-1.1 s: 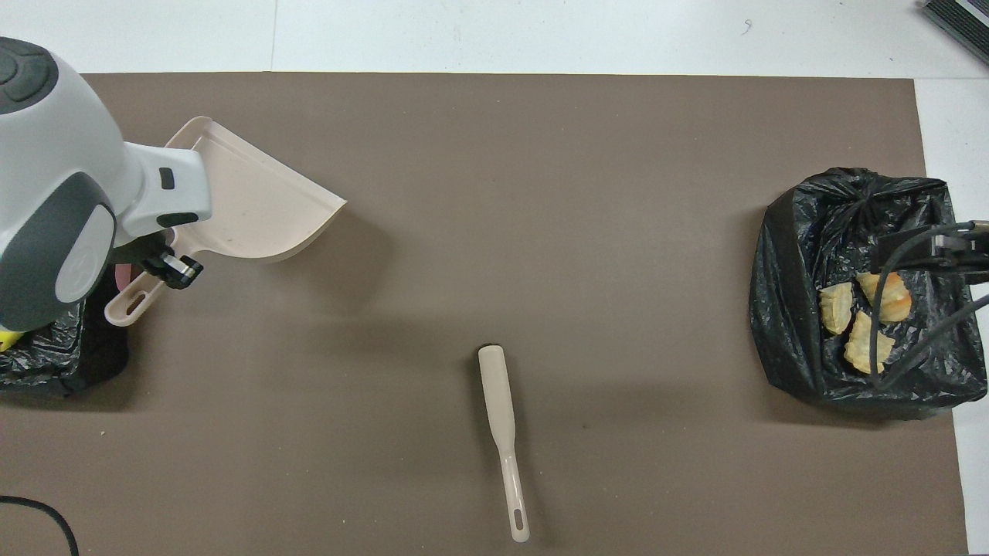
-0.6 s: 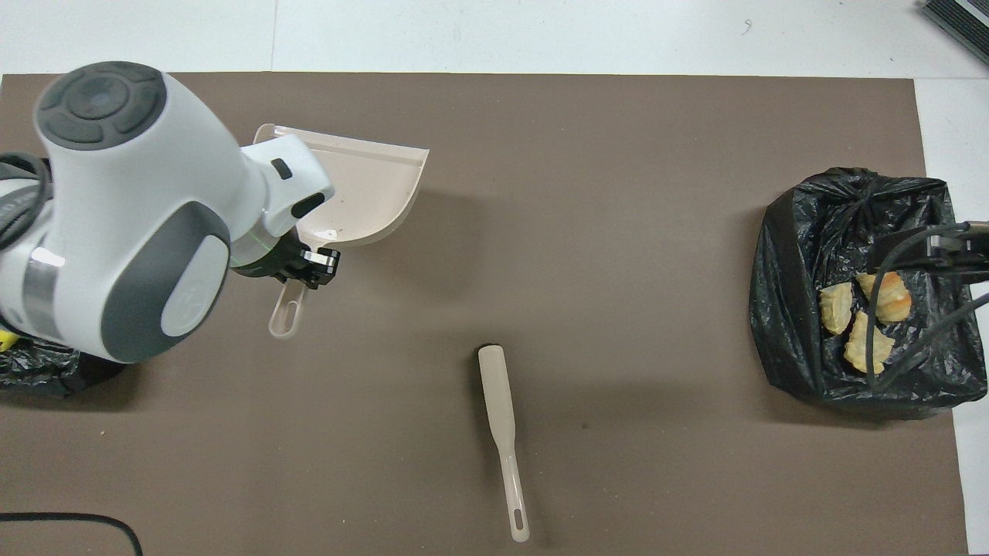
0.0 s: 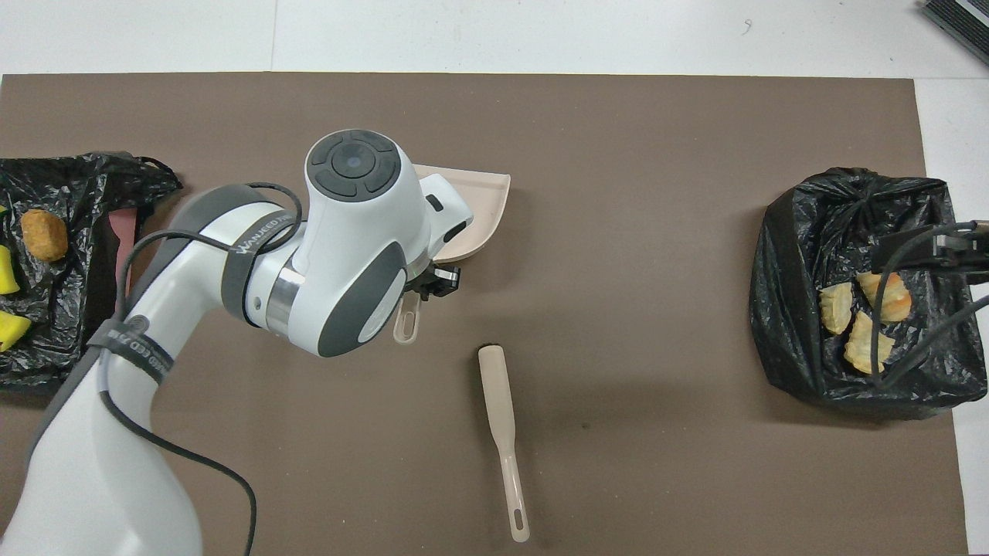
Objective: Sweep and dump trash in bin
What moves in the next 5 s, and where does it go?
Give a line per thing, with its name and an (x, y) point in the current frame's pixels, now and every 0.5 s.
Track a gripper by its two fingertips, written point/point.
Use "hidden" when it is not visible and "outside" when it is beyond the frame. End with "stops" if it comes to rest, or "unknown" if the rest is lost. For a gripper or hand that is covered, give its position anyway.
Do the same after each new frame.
beige dustpan: (433, 224) (477, 215) (495, 216) stops
robot's left gripper: (424, 291)/(403, 289) (492, 281)/(472, 283) (517, 259)/(469, 266) (396, 184)/(335, 196) (286, 160)/(222, 164) (189, 177)/(118, 180) (163, 213)/(84, 214) (147, 247)/(64, 246) (135, 261)/(49, 260) (129, 270)/(41, 268) (121, 273)/(33, 272)

